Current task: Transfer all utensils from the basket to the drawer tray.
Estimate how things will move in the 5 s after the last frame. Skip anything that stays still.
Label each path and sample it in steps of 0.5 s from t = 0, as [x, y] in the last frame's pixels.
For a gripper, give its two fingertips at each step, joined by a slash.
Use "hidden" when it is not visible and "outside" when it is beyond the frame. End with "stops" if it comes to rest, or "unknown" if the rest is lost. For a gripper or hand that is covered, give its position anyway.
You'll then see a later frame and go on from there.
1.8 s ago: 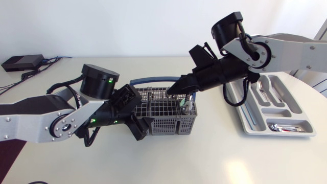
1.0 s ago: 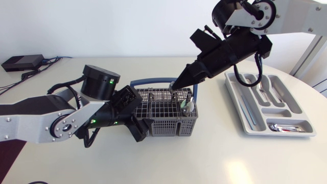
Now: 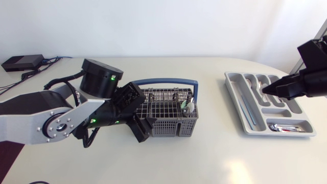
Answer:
small metal spoon: [265, 98] [282, 122] [284, 127] stops
small metal spoon: [185, 117] [185, 117] [185, 117] [185, 117] [185, 117] [185, 117] [185, 117] [186, 111] [201, 107] [263, 113] [282, 121]
robot's left gripper: [144, 101]/[158, 121] [148, 98]/[161, 119] [148, 100]/[162, 120] [154, 103]/[167, 123] [162, 106]/[175, 127] [165, 109]/[178, 129] stops
robot's right gripper: [262, 92]/[262, 92] [286, 116]/[286, 116] [277, 119]/[294, 117] [224, 114]/[239, 105] [192, 116]/[200, 112] [184, 112]/[189, 110] [184, 112]/[185, 112] [184, 105]/[185, 105] [195, 96]/[195, 96] [262, 101]/[262, 101] [292, 115]/[292, 115]

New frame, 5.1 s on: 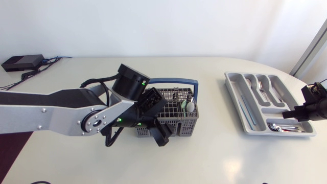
white plastic spoon: [189, 113] [189, 113] [189, 113] [189, 113] [189, 112] [190, 108] [191, 101] [238, 82] [291, 106] [291, 117] [290, 127]
robot's left gripper: [163, 110]/[176, 129] [165, 107]/[178, 126] [166, 108]/[179, 127] [170, 109]/[183, 127] [169, 109]/[183, 128] [169, 109]/[183, 128] [169, 109]/[183, 128] [169, 109]/[182, 128] [169, 109]/[182, 128] [168, 109]/[182, 127] [169, 102]/[183, 120]
robot's right gripper: [293, 117]/[293, 117] [272, 112]/[287, 108] [217, 110]/[228, 103] [194, 110]/[200, 107] [186, 109]/[188, 108] [189, 101]/[189, 101] [191, 92]/[191, 92] [240, 72]/[240, 72] [289, 100]/[289, 100] [286, 117]/[286, 117] [283, 113]/[303, 109]

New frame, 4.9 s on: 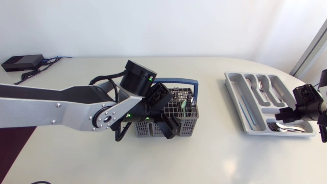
light green plastic spoon: [183, 112] hidden hidden hidden [184, 108] [183, 102] [187, 95] [192, 95] [194, 105] [221, 112] [264, 116]
robot's left gripper: [168, 104]/[182, 122] [177, 99]/[191, 116] [185, 101]/[189, 107] [187, 102]/[187, 102] [186, 93]/[186, 93] [184, 78]/[185, 78] [185, 77]/[185, 77] [191, 82]/[191, 82] [187, 79]/[192, 83] [171, 57]/[191, 68] [173, 74]/[191, 87]
robot's right gripper: [282, 117]/[299, 114] [272, 113]/[294, 108] [260, 116]/[281, 110] [228, 121]/[245, 110] [211, 131]/[225, 118] [206, 131]/[220, 116] [191, 115]/[206, 98] [183, 101]/[191, 93] [183, 102]/[184, 102] [206, 112]/[207, 112] [253, 123]/[253, 123]

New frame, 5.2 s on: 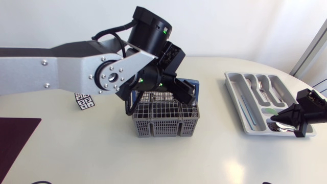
light green plastic spoon: [282, 117] [290, 124] stops
round-bowled metal spoon: [191, 108] hidden hidden [191, 108] [191, 108] hidden hidden hidden [196, 93] [199, 89] [203, 84]
robot's left gripper: [176, 78]/[193, 90] [183, 79]/[199, 92] [187, 82]/[204, 95] [182, 108]/[191, 117] [189, 101]/[199, 108] [193, 100]/[200, 104] [197, 102]/[199, 103] [198, 102]/[198, 102] [202, 92]/[202, 92] [205, 80]/[205, 80] [212, 74]/[212, 74]
robot's right gripper: [269, 120]/[269, 120] [283, 126]/[283, 126] [285, 128]/[286, 118] [278, 122]/[284, 107] [263, 123]/[270, 107] [259, 124]/[266, 108] [257, 126]/[265, 109] [255, 128]/[263, 111] [252, 128]/[259, 111] [249, 129]/[256, 111] [235, 118]/[244, 100]

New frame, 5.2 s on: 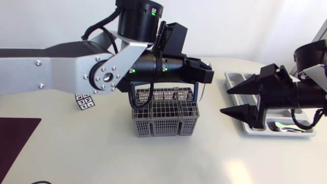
round-bowled metal spoon: [205, 82] [204, 83] [204, 85] [203, 88] [234, 99] [267, 109] [293, 115] [293, 123] [287, 127] stops
robot's left gripper: [213, 70]/[213, 70] [208, 78]/[209, 78] [210, 73]/[210, 73] [205, 73]/[210, 75] [181, 67]/[199, 80] [159, 62]/[180, 78] [153, 68]/[174, 85] [141, 67]/[163, 84] [123, 68]/[146, 84] [95, 82]/[116, 94] [102, 100]/[119, 110]
robot's right gripper: [219, 113]/[227, 93] [199, 100]/[206, 83] [193, 97]/[194, 95] [194, 98]/[194, 98] [209, 111]/[209, 111] [257, 113]/[257, 113] [292, 118]/[292, 118] [292, 127]/[295, 124] [295, 128]/[309, 112] [261, 116]/[276, 98] [214, 116]/[228, 100]

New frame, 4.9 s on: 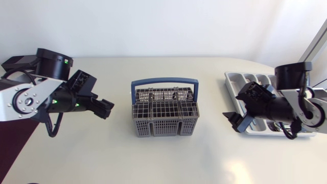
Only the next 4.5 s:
gray cutlery basket with blue handle: [165, 110] [164, 108] [164, 106] [163, 104] stops
robot's left gripper: [98, 96]/[115, 106] [118, 105]/[132, 116] [119, 100]/[133, 110] [117, 98]/[132, 108] [108, 90]/[126, 102] [91, 86]/[112, 99] [83, 93]/[105, 107] [80, 94]/[102, 108] [58, 88]/[85, 100] [50, 94]/[79, 106]
robot's right gripper: [222, 116]/[236, 99] [197, 119]/[209, 104] [194, 117]/[206, 101] [193, 117]/[205, 102] [200, 118]/[214, 102] [214, 113]/[231, 97] [196, 122]/[210, 104] [191, 117]/[205, 100] [221, 105]/[243, 89] [252, 102]/[283, 90]

